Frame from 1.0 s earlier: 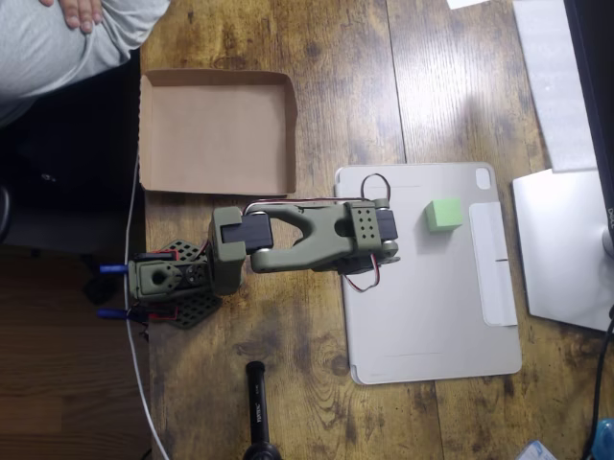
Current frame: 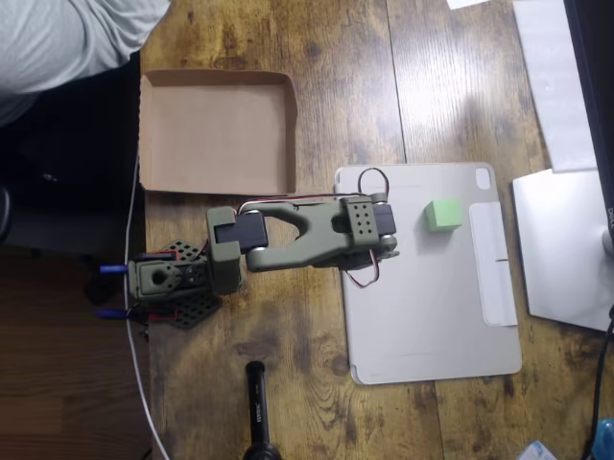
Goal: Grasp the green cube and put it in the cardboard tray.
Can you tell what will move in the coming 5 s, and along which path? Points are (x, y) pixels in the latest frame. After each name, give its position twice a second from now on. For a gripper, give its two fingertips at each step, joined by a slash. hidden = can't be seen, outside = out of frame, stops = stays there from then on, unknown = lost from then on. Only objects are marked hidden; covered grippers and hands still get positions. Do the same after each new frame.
gripper: (277, 264)/(277, 264) (292, 263)/(292, 263) (359, 254)/(359, 254) (402, 223)/(415, 220) (405, 213)/(428, 207) (413, 220)/(447, 211) (414, 241)/(448, 235) (407, 229)/(441, 223) (409, 226)/(426, 223) (409, 220)/(425, 217) (390, 176)/(407, 170)

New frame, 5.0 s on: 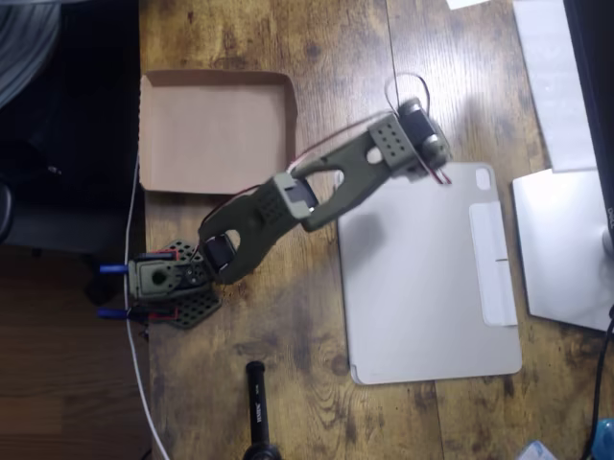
green cube: hidden hidden hidden (272, 149) (271, 165) (272, 171) (276, 169) (277, 168) stops
gripper: (390, 176)/(407, 170) (348, 150)/(365, 141) (289, 147)/(304, 135) (258, 172)/(271, 161) (255, 189)/(269, 181) (255, 192)/(275, 182) (274, 190)/(300, 176) (306, 222)/(327, 214) (292, 249)/(301, 249) (277, 250)/(281, 250) (279, 260)/(279, 260)

